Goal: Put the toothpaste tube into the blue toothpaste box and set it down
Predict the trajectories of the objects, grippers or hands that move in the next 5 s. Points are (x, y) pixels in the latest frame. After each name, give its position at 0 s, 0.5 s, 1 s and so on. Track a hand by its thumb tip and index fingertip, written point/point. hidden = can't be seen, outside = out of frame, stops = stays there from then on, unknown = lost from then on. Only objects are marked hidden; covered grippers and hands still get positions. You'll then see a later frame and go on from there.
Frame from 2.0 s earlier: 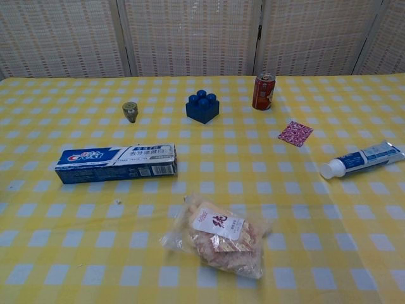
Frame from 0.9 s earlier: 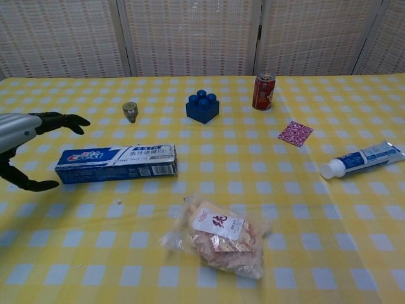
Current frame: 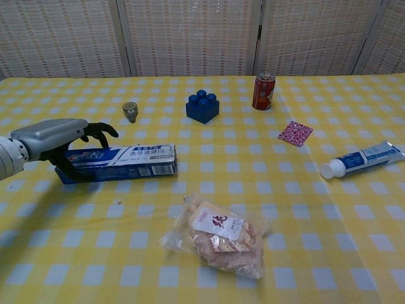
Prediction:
blue toothpaste box: (117, 163) (115, 164) (109, 158) (103, 148) (102, 141) (95, 133) (90, 131) (87, 129) (82, 125) (80, 125) (85, 125)
toothpaste tube with white cap: (363, 160) (363, 160) (363, 160) (363, 160) (363, 160) (363, 160) (363, 160) (360, 159) (356, 151) (350, 130) (342, 99)
left robot hand: (95, 178)/(118, 136) (94, 182)/(111, 149) (88, 177)/(103, 143) (81, 172)/(96, 133) (78, 169)/(94, 125) (72, 162)/(87, 118) (69, 159)/(82, 116) (66, 157)/(78, 114) (61, 154)/(72, 110) (60, 155)/(71, 110) (66, 155)/(76, 110)
right robot hand: outside outside outside outside (404, 152)/(402, 114) (402, 162)/(377, 136) (393, 163)/(370, 143) (384, 161)/(368, 144) (379, 153)/(369, 137) (376, 132)/(371, 116) (362, 95)/(358, 74)

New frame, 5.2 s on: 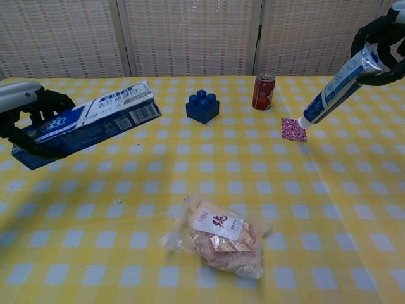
blue toothpaste box: (87, 125) (97, 117) (109, 111) (120, 104) (122, 85) (121, 75) (125, 71) (128, 59) (122, 46) (116, 35) (113, 28)
toothpaste tube with white cap: (339, 87) (296, 46) (245, 16) (200, 5) (186, 6) (187, 2) (184, 1) hidden hidden hidden hidden
left robot hand: (68, 155)/(77, 110) (78, 151)/(84, 105) (92, 150)/(95, 101) (104, 146)/(104, 97) (107, 132)/(104, 81) (107, 125)/(102, 71) (112, 123)/(104, 68) (119, 113)/(105, 56) (118, 101)/(100, 46) (115, 92)/(94, 35) (114, 85)/(91, 27)
right robot hand: (357, 80)/(353, 58) (334, 48)/(332, 19) outside outside outside outside outside outside outside outside outside

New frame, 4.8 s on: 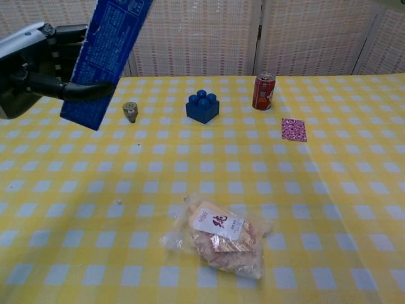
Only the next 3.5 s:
blue toothpaste box: (115, 30) (111, 27) (114, 58) (117, 113) (118, 156) (120, 181) (121, 187) (121, 186)
left robot hand: (115, 87)/(92, 29) (113, 82)/(89, 23) (99, 110)/(89, 53) (97, 155)/(98, 103) (97, 189)/(104, 143) (97, 207)/(110, 165) (88, 199)/(109, 138) outside
right robot hand: outside outside (304, 23)/(307, 0) (367, 85)/(344, 42) (395, 108)/(361, 56) (398, 107)/(363, 54) (402, 107)/(369, 53) outside

